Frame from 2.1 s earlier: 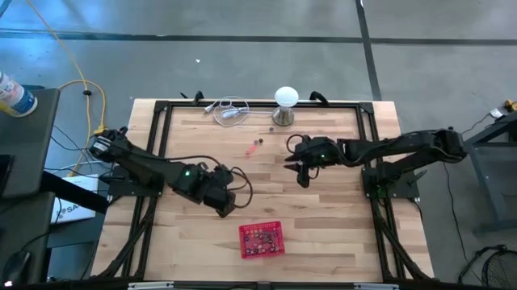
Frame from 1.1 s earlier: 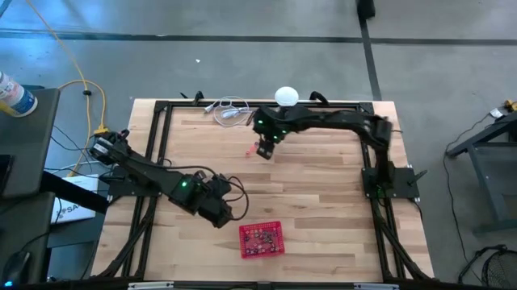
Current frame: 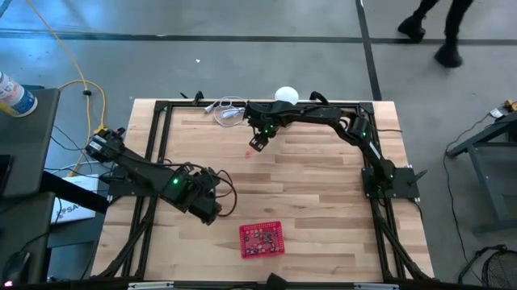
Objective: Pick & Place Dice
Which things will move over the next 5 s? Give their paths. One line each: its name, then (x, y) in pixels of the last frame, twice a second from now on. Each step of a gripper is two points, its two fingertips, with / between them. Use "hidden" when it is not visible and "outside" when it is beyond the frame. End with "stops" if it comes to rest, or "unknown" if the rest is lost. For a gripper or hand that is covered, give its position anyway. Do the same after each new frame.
robot's left gripper: (205, 183)/(211, 191) (207, 177)/(212, 185) (235, 164)/(236, 173) (227, 168)/(228, 175) (232, 152)/(232, 158) (231, 147)/(231, 151) (239, 149)/(239, 155) (245, 149)/(245, 156) (248, 154)/(247, 161) (245, 155)/(244, 160) (244, 156)/(244, 159)
robot's right gripper: (261, 141)/(266, 135) (265, 147)/(270, 141) (297, 145)/(304, 138) (330, 153)/(336, 144) (322, 165)/(329, 157) (319, 164)/(326, 157) (319, 157)/(327, 150) (318, 150)/(326, 143) (316, 151)/(324, 143) (316, 151)/(324, 144) (309, 156)/(317, 148)

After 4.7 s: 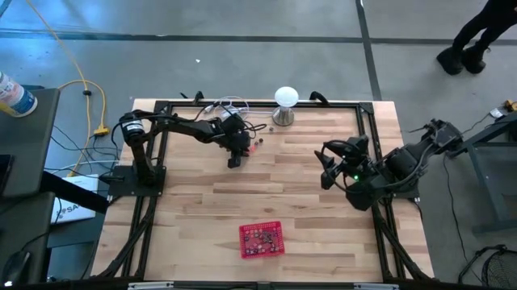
small red die: (247, 153) (243, 153) (239, 160) hidden hidden hidden hidden hidden (256, 240) stops
robot's left gripper: (244, 156)/(244, 159) (244, 156)/(244, 158) (239, 156)/(239, 158) (240, 180)/(240, 183) (247, 217)/(247, 219) (253, 237)/(253, 239) (261, 240)/(261, 242) (260, 236)/(260, 244) (265, 217)/(267, 226) (248, 161)/(253, 168) (240, 149)/(245, 155)
robot's right gripper: (314, 152)/(323, 144) (307, 158)/(315, 151) (298, 165)/(305, 157) (292, 185)/(296, 175) (294, 204)/(298, 192) (296, 223)/(299, 210) (301, 231)/(304, 218) (303, 232)/(306, 219) (303, 231)/(306, 218) (306, 218)/(310, 206) (311, 202)/(317, 193)

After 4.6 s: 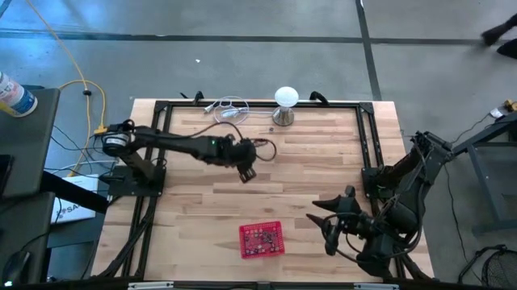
translucent red die: hidden hidden hidden (252, 149) (254, 149) (253, 147) (253, 164) (249, 194) (250, 221) (254, 233) (254, 234)
robot's left gripper: (246, 155)/(250, 162) (242, 149)/(246, 154) (250, 141)/(254, 147) (253, 143)/(256, 149) (253, 146)/(256, 152) (253, 147)/(254, 149) (253, 149)/(254, 151) (253, 196)/(252, 198) (246, 235)/(246, 237) (258, 232)/(258, 241) (261, 232)/(260, 242)
robot's right gripper: (307, 215)/(312, 204) (310, 198)/(316, 189) (305, 181)/(312, 174) (301, 174)/(309, 168) (299, 167)/(308, 162) (299, 169)/(307, 163) (301, 178)/(309, 171) (306, 194)/(312, 185) (304, 205)/(310, 195) (303, 223)/(306, 211) (297, 230)/(301, 219)

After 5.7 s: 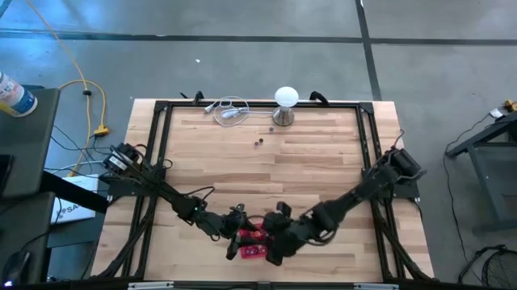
robot's left gripper: (261, 234)/(260, 244) (260, 237)/(258, 247) (261, 236)/(259, 247) (261, 236)/(259, 247) (263, 188)/(263, 198) (248, 145)/(250, 153) (251, 147)/(251, 156) (255, 142)/(255, 150) (260, 139)/(261, 147) (259, 141)/(260, 146) (256, 144)/(257, 148)
robot's right gripper: (258, 241)/(261, 231) (258, 237)/(261, 226) (253, 241)/(256, 231) (264, 240)/(267, 230) (290, 221)/(297, 213) (288, 210)/(296, 204) (286, 203)/(294, 198) (287, 197)/(295, 192) (289, 195)/(298, 190) stops

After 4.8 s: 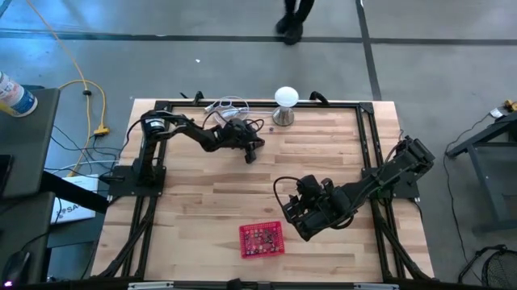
purple die: hidden hidden hidden hidden hidden (244, 205) (254, 230) hidden hidden hidden (265, 236)
robot's left gripper: (258, 142)/(259, 145) (254, 145)/(254, 149) (251, 147)/(252, 150) (251, 147)/(252, 149) (245, 155)/(245, 158) (246, 201)/(247, 205) (256, 228)/(257, 232) (267, 239)/(268, 243) (264, 237)/(265, 242) (262, 234)/(265, 244) (261, 227)/(265, 235)
robot's right gripper: (290, 195)/(299, 190) (291, 197)/(299, 192) (291, 198)/(300, 192) (291, 199)/(299, 193) (288, 198)/(296, 192) (294, 217)/(300, 208) (288, 235)/(293, 225) (294, 248)/(298, 237) (296, 249)/(299, 238) (296, 249)/(300, 239) (293, 245)/(297, 234)

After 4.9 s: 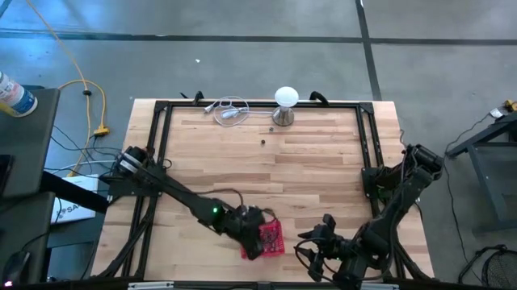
robot's left gripper: (261, 232)/(265, 241) (258, 189)/(262, 197) (258, 139)/(263, 145) (260, 136)/(264, 142) (266, 135)/(270, 142) (262, 138)/(266, 144) (262, 141)/(265, 145) (262, 142)/(263, 143) (251, 139)/(252, 140) (249, 157)/(250, 159) (249, 210)/(249, 212)
robot's right gripper: (294, 247)/(298, 236) (292, 231)/(297, 221) (291, 207)/(298, 199) (291, 197)/(299, 191) (289, 188)/(297, 183) (285, 184)/(293, 179) (282, 180)/(290, 175) (282, 180)/(290, 175) (280, 185)/(288, 179) (282, 201)/(289, 194) (282, 226)/(288, 216)

